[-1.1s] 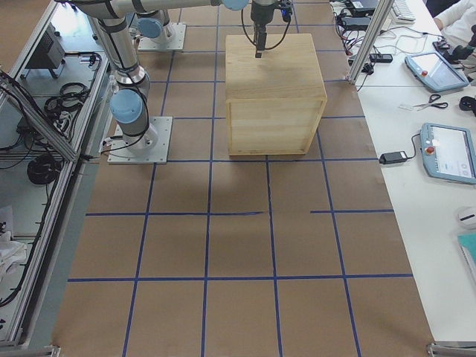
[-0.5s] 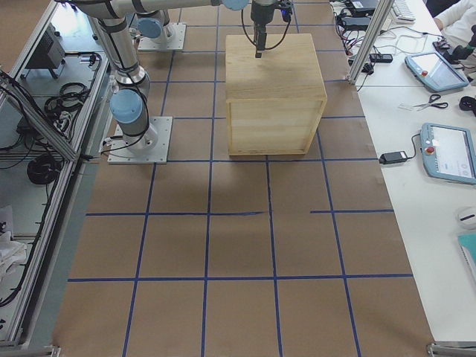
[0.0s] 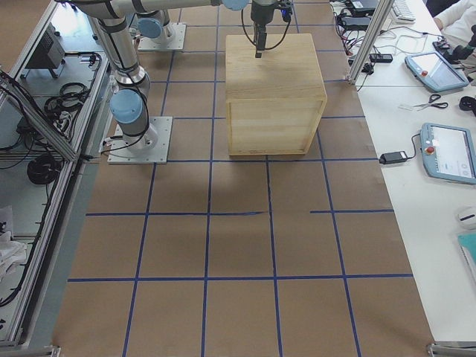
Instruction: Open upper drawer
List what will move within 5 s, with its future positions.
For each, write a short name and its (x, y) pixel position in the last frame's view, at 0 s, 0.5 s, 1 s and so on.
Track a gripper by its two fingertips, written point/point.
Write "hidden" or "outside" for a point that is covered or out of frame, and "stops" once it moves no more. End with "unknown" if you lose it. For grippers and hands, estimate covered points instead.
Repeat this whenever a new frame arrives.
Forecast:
right gripper: outside outside outside outside outside outside (268, 44)/(268, 37) (267, 42)/(267, 35) (266, 35)/(266, 29) (265, 22)/(265, 17) (264, 13)/(264, 8)

